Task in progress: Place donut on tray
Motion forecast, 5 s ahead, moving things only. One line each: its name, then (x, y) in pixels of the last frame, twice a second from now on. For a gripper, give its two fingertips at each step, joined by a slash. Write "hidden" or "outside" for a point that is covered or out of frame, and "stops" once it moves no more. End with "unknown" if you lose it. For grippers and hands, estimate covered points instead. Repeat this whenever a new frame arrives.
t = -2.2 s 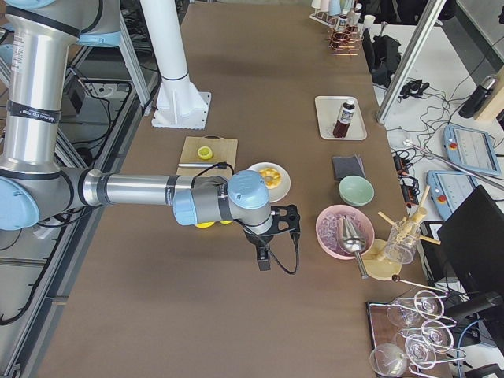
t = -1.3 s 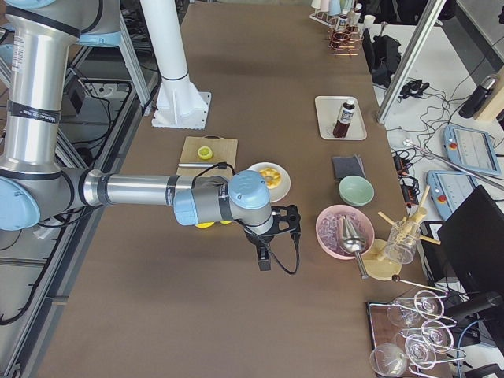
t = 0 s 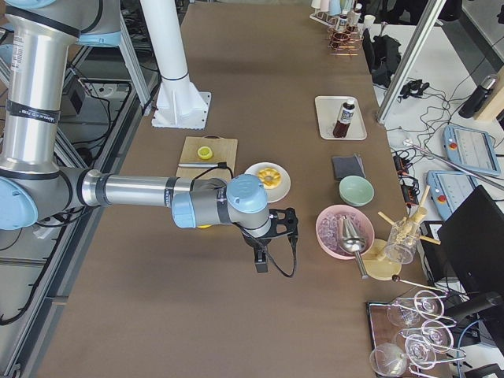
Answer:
white plate: (267, 182) (267, 182) (267, 182) (267, 182) (267, 182) (267, 182) (267, 182) (267, 181) (266, 178) (270, 152) (274, 123)
robot's left gripper: outside outside outside outside outside outside outside outside outside outside outside/(274, 5)
robot's right gripper: (262, 238)/(264, 267) (263, 238)/(265, 266) (262, 238)/(264, 266) (262, 239)/(263, 267) (261, 235)/(262, 263) (272, 205)/(271, 228) (277, 184)/(274, 204) (275, 189)/(272, 206) (274, 196)/(273, 200) (275, 181)/(275, 182) (279, 137)/(279, 137)

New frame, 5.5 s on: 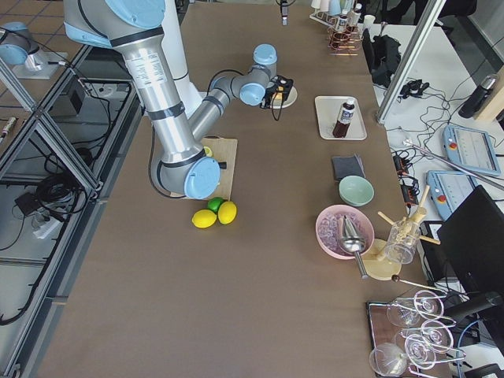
white plate: (278, 94) (276, 88) (274, 82) (273, 77) (272, 76) (284, 79) (296, 81) (322, 90) (332, 96) (334, 102) (336, 107)
yellow donut: (278, 93) (276, 86) (274, 79) (273, 74) (272, 73) (287, 78) (303, 83) (329, 92) (338, 98) (340, 102) (342, 107)
robot's left gripper: (284, 22)/(285, 26) (274, 50)/(277, 54) (267, 61)/(270, 65) (267, 64)/(270, 66) (268, 66)/(269, 66) (270, 66)/(270, 66) (288, 70)/(288, 70) (315, 79)/(316, 79) (330, 89)/(330, 89) (330, 96)/(330, 96) (328, 96)/(331, 98)
robot's right gripper: (268, 107)/(268, 107) (263, 92)/(263, 92) (262, 89)/(262, 90) (262, 88)/(262, 88) (262, 86)/(262, 86) (265, 83)/(262, 89) (274, 94)/(266, 110) (273, 129)/(267, 145) (266, 165)/(264, 183) (261, 189)/(262, 209) (261, 199)/(263, 220)

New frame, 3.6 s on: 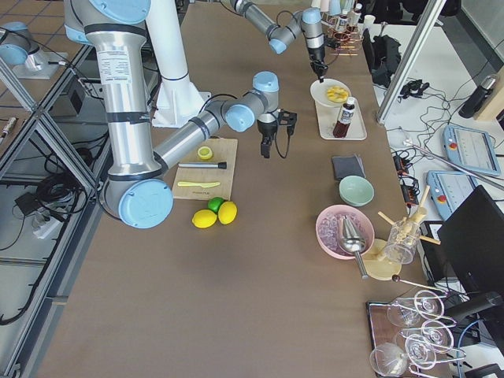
white plate: (330, 92) (332, 98) (334, 103) (336, 109) stops
yellow donut: (337, 94) (339, 99) (341, 104) (343, 108) stops
robot's left gripper: (321, 82)/(321, 82) (331, 91)/(331, 91) (330, 96)/(330, 97) (328, 94)/(333, 97) (317, 66)/(321, 73) (298, 29)/(295, 37) outside/(282, 5) outside stops
robot's right gripper: (271, 140)/(267, 156) (264, 172)/(263, 190) (261, 194)/(263, 214) (262, 200)/(264, 221) (266, 211)/(268, 233) (268, 225)/(271, 249) (268, 238)/(271, 264) (267, 243)/(270, 270) (266, 243)/(269, 270) (268, 240)/(271, 268) (270, 239)/(274, 266)

